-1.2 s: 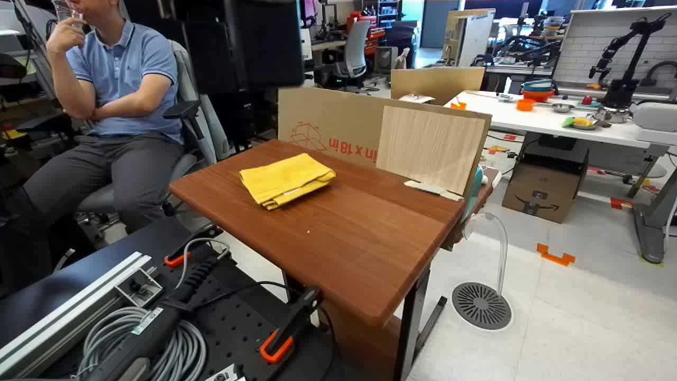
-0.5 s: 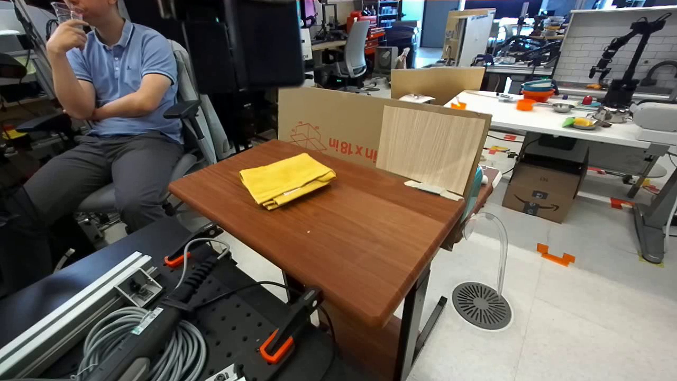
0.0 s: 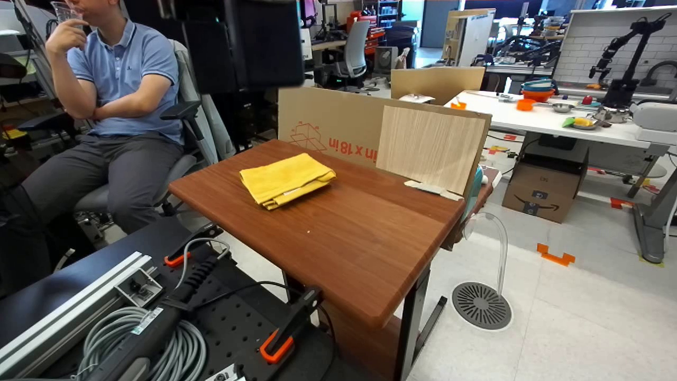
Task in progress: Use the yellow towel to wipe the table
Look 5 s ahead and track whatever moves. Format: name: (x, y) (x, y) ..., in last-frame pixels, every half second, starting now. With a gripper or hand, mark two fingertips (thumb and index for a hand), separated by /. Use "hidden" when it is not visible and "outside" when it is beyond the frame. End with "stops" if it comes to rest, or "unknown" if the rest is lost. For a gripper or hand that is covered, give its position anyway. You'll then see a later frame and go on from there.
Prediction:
human hand: (77, 23)/(89, 25) (66, 21)/(77, 24) (55, 19)/(65, 23) (49, 17)/(58, 23) (50, 18)/(61, 24) (49, 16)/(59, 23) (49, 16)/(59, 23) (50, 17)/(61, 24) (52, 18)/(63, 25) (60, 18)/(72, 24) (55, 36)/(65, 41)
gripper: (275, 86)/(220, 93) (266, 82)/(240, 77) (295, 109)/(290, 103) (314, 135)/(310, 129) (284, 166)/(289, 149) (269, 200)/(269, 177) (264, 170)/(262, 147) (277, 182)/(280, 160) (273, 187)/(279, 170) (267, 188)/(276, 175) (259, 183)/(271, 173)

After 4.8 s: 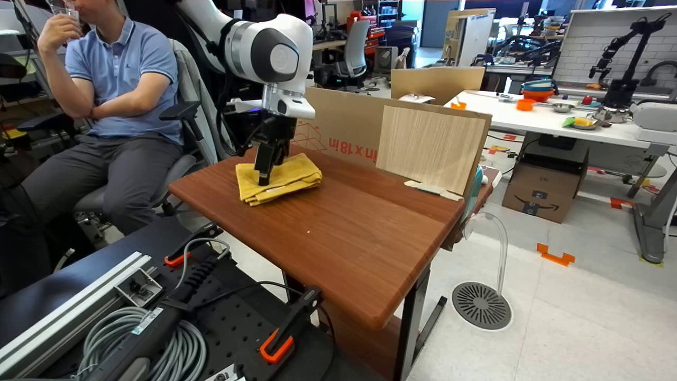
yellow towel: (278, 177) (272, 169) (267, 162) (295, 157) (331, 163) (345, 188) (359, 213) (377, 235) (354, 241) (311, 232) (266, 212)
human hand: (67, 18)/(78, 23) (38, 62)/(45, 67) (10, 106)/(13, 111) outside outside outside outside outside outside outside outside
gripper: (264, 186)/(276, 176) (247, 178)/(257, 168) (255, 169)/(266, 159) (282, 166)/(296, 156) (315, 177)/(333, 168) (329, 200)/(349, 189) (332, 231)/(355, 214) (349, 249)/(376, 230) (337, 258)/(362, 236) (273, 251)/(291, 228) (231, 228)/(239, 210)

